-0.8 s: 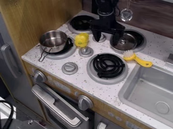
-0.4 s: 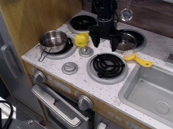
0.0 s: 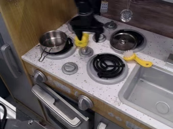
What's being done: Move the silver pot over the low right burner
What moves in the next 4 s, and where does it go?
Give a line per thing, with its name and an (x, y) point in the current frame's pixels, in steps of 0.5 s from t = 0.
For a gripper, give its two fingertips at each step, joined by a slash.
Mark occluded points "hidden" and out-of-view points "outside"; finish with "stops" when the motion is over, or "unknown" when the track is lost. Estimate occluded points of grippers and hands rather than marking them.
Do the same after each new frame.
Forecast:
silver pot: (53, 42) (53, 42) (53, 40) (53, 36) (53, 32) (75, 51) (95, 65) (108, 62) (109, 64)
black robot gripper: (80, 40)/(97, 42) (63, 44)/(80, 46) (55, 44)/(69, 46) (59, 40)/(68, 42) (64, 36)/(67, 38) (88, 57)/(91, 59) (109, 74)/(112, 76) (119, 72)/(122, 74) (109, 68)/(122, 75)

